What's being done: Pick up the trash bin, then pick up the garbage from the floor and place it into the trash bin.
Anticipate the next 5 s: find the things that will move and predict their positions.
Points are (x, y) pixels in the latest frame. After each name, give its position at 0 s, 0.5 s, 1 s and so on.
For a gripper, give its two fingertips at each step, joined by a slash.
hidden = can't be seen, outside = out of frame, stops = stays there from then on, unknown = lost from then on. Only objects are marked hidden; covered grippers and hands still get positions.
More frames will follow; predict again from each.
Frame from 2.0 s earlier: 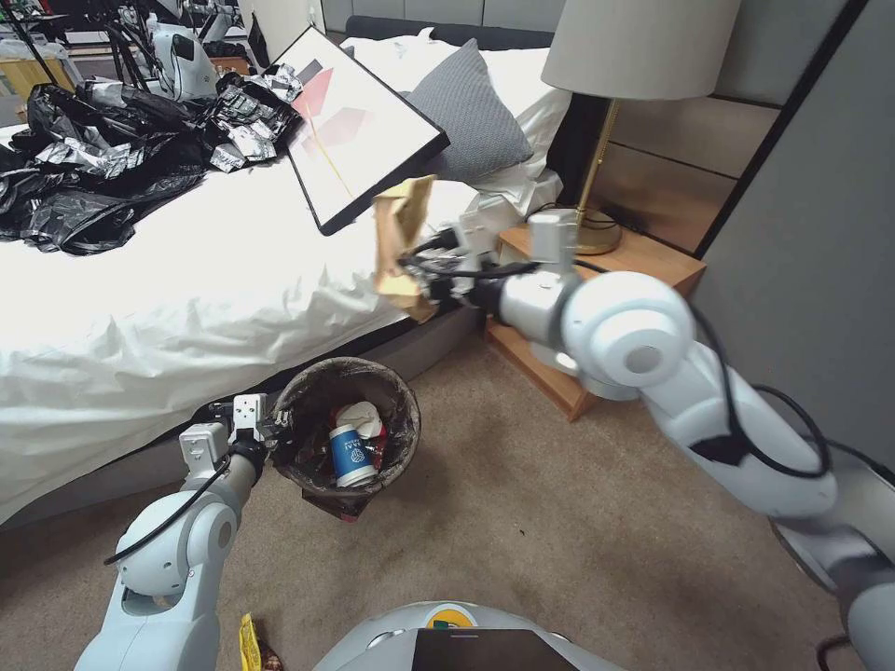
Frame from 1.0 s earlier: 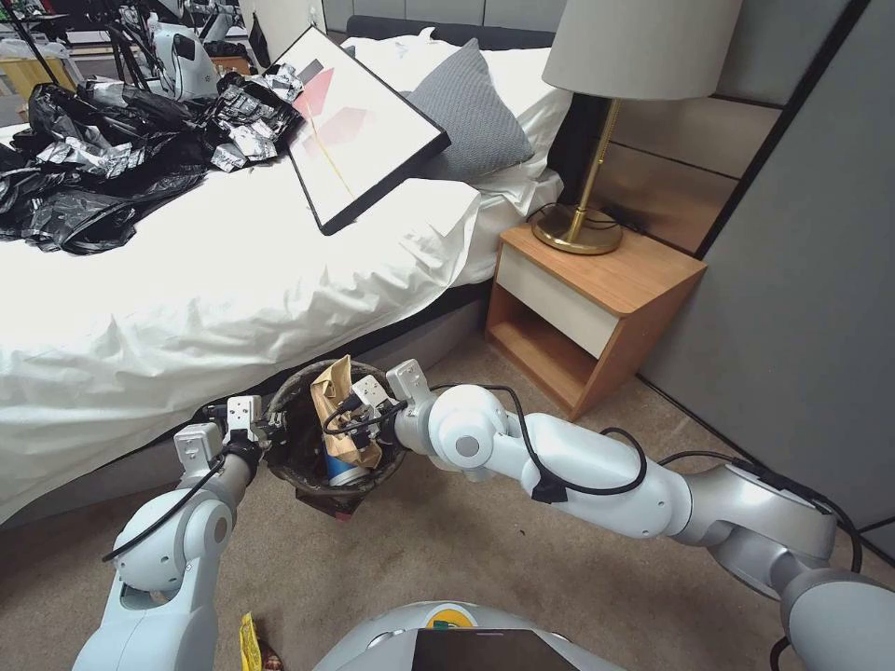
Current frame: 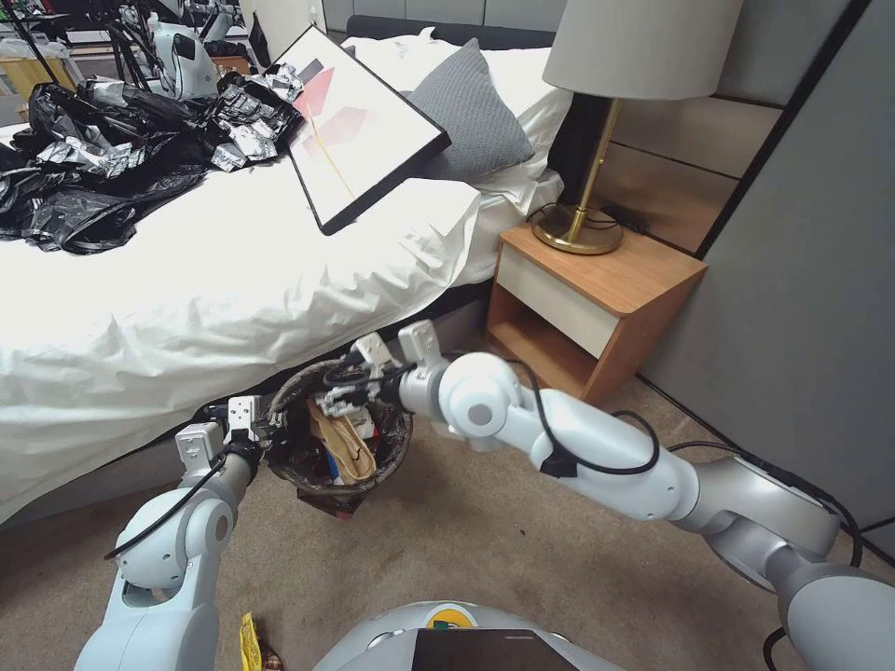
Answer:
brown paper bag: (343, 440) (351, 430) stops
yellow snack wrapper: (257, 650) (257, 650) (257, 650) (257, 650) (261, 649) (266, 647) (271, 646) (292, 633) (319, 612) (348, 591) (378, 574)
robot's right gripper: (359, 364)/(309, 391) (471, 231)/(418, 245) (612, 308)/(555, 313) (612, 342)/(554, 343) (607, 341)/(550, 343) (606, 339)/(549, 340) (599, 340)/(542, 341) (599, 337)/(542, 338) (595, 336)/(539, 337) (591, 337)/(536, 338) (588, 340)/(533, 341)

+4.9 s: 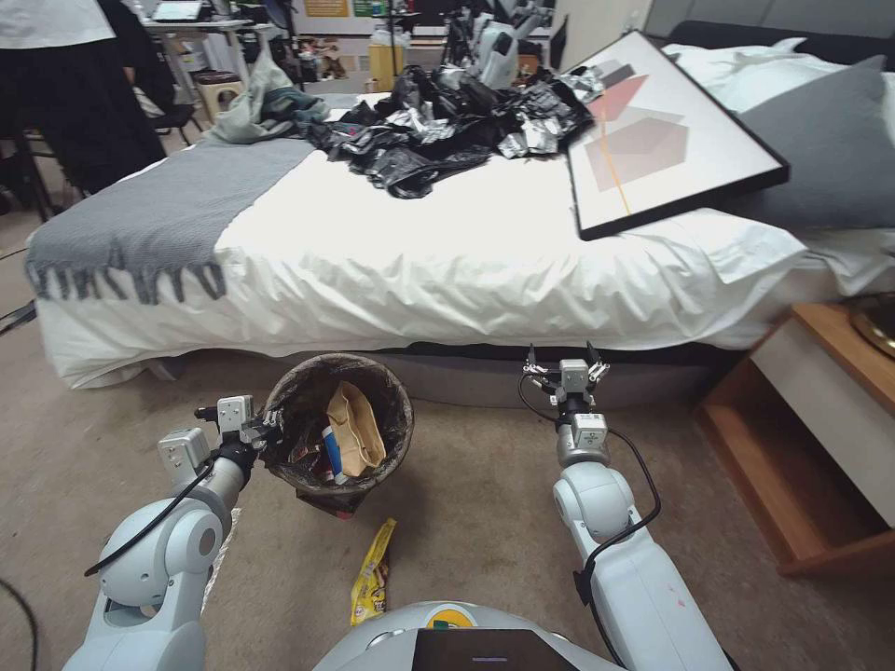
yellow snack wrapper: (371, 576) (407, 565) (435, 559) (443, 558) (443, 550) (443, 532) stops
robot's right gripper: (588, 340)/(533, 341) (588, 341)/(533, 342) (591, 341)/(537, 340) (597, 339)/(542, 337) (596, 345)/(541, 344) (596, 346)/(542, 344) (555, 367)/(507, 364) (489, 388)/(448, 382) (492, 438)/(452, 432) (481, 465)/(441, 458) (473, 488)/(432, 478)

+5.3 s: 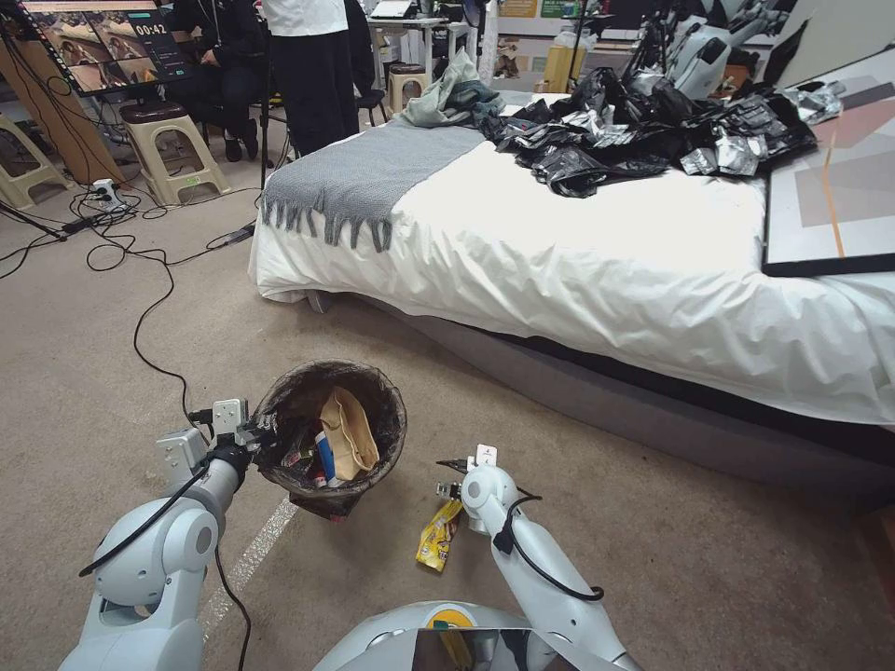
yellow snack wrapper: (443, 528) (441, 533) (444, 536) (452, 542) (457, 537) (479, 490) (495, 398) (411, 407) (327, 417) (329, 440) (332, 435)
robot's right gripper: (482, 501)/(440, 492) (478, 517)/(441, 509) (460, 518)/(440, 514) (449, 514)/(449, 514) (453, 511)/(453, 511) (479, 458)/(479, 458) (502, 326)/(501, 326) (381, 280)/(381, 280) (286, 377)/(285, 377) (292, 403)/(290, 405) (307, 382)/(275, 400)

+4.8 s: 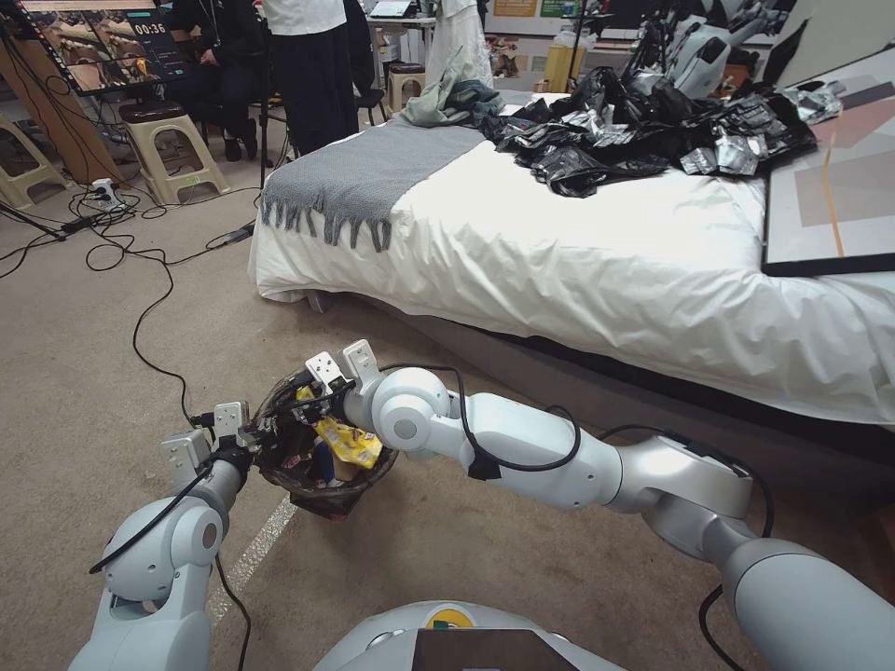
trash bin with black liner: (327, 440) (327, 440) (328, 439) (330, 438) (330, 440) (327, 440) (326, 440) (324, 439) (323, 439) (310, 390) (290, 362)
brown paper bag: (348, 436) (346, 436) (347, 434) (350, 431) (350, 435) (348, 435) (347, 435) (345, 433) (344, 432) (334, 386) (313, 360)
yellow snack wrapper: (340, 431) (321, 443) (314, 446) (316, 444) (316, 447) (313, 447) (312, 447) (309, 447) (308, 445) (298, 400) (281, 375)
robot's left gripper: (274, 404)/(277, 403) (275, 405)/(278, 404) (274, 401)/(277, 400) (277, 399)/(280, 398) (276, 403)/(279, 402) (272, 404)/(276, 403) (270, 404)/(274, 403) (268, 404)/(272, 403) (268, 401)/(271, 400) (250, 356)/(253, 355) (231, 336)/(234, 335)
robot's right gripper: (302, 390)/(281, 403) (315, 366)/(263, 393) (438, 216)/(383, 231) (630, 281)/(569, 286) (626, 338)/(565, 337) (623, 340)/(563, 340) (622, 341)/(563, 340) (620, 341)/(561, 340) (617, 342)/(558, 341) (612, 347)/(554, 347) (607, 350)/(549, 350)

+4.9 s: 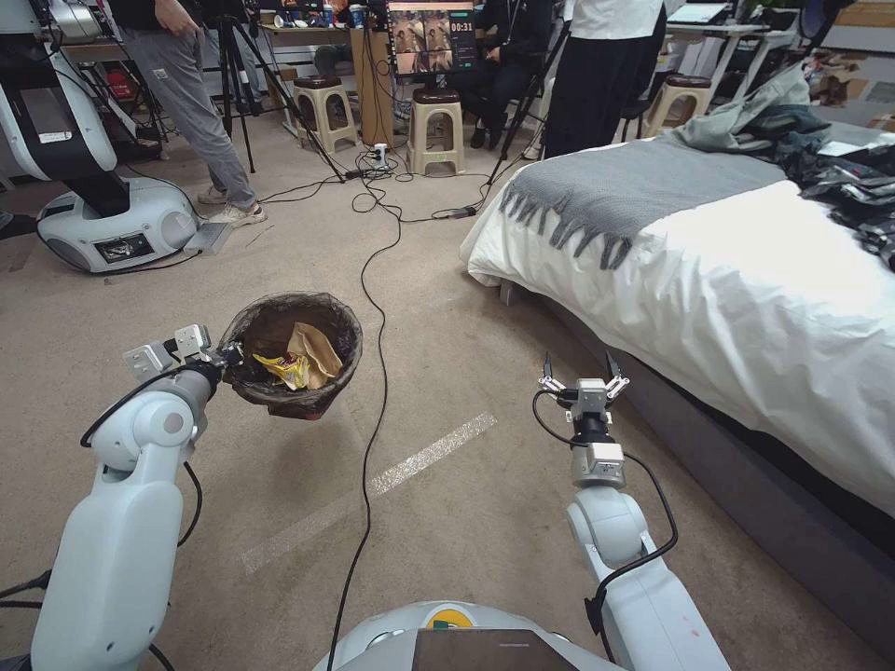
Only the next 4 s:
trash bin with black liner: (291, 355) (284, 388) (287, 408) stops
brown paper bag: (315, 355) (305, 380) (305, 397) stops
yellow snack wrapper: (282, 370) (276, 395) (281, 410) stops
robot's left gripper: (235, 334)/(238, 333) (227, 369)/(230, 368) (235, 395)/(238, 393) (225, 388)/(239, 381) (185, 346)/(233, 331) (185, 333)/(256, 331) (184, 387)/(253, 381) stops
robot's right gripper: (607, 350)/(549, 349) (594, 351)/(538, 352) (592, 353)/(536, 355) (590, 353)/(535, 355) (592, 351)/(536, 353) (606, 358)/(549, 354) (598, 379)/(543, 375) stops

